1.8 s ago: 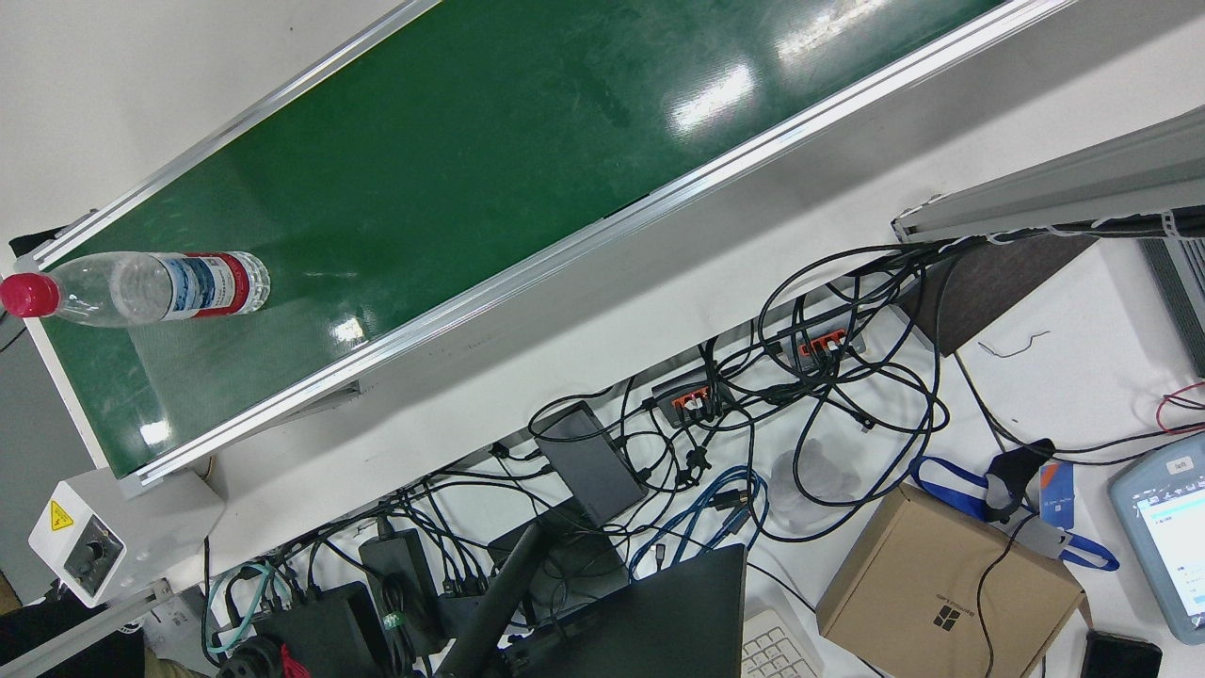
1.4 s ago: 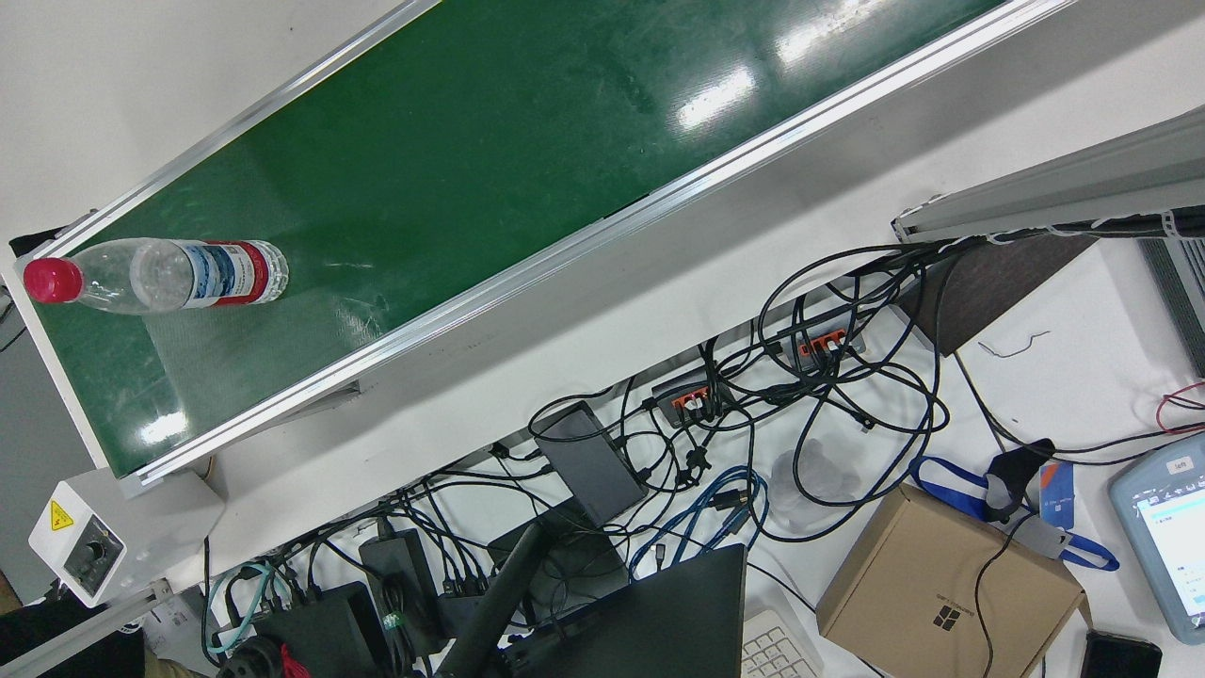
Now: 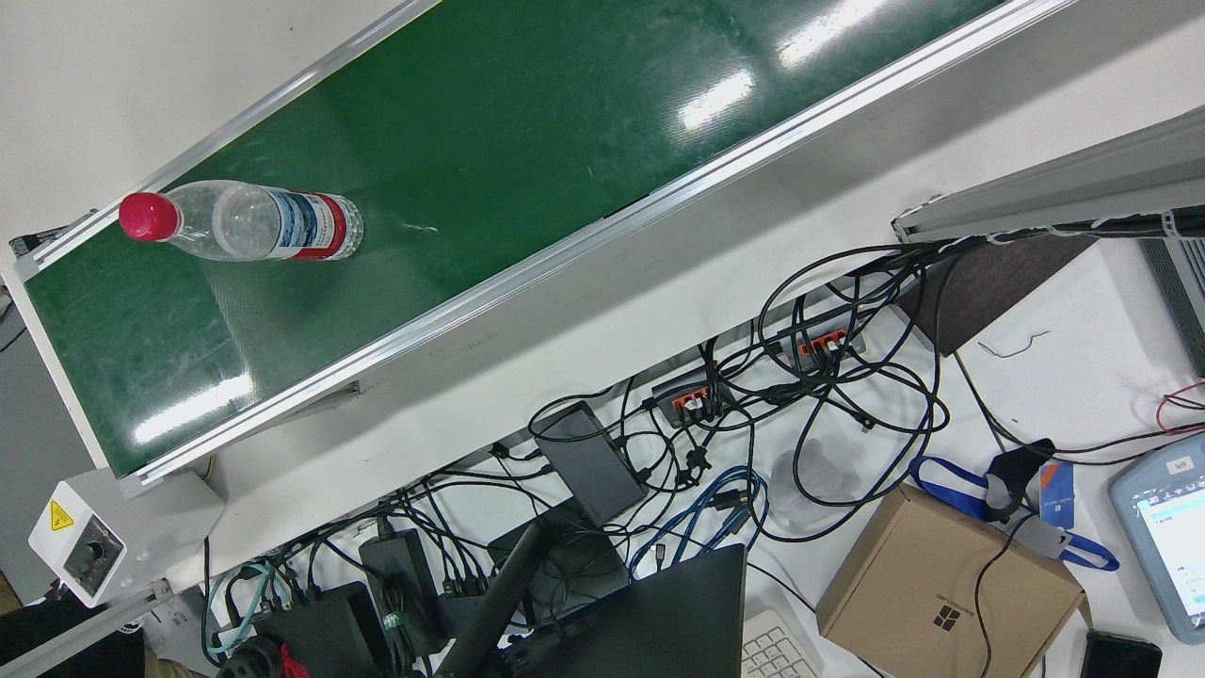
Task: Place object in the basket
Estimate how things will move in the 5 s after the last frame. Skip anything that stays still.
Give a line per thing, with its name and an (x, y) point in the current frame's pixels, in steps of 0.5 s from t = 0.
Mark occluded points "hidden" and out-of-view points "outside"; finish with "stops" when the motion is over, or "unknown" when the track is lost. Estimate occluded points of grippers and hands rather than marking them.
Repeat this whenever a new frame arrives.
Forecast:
clear plastic bottle with red cap: (247, 222) (276, 204) (305, 185) (335, 167) (378, 141) (412, 121) (444, 102) (486, 80) (535, 57) (583, 35) (619, 28)

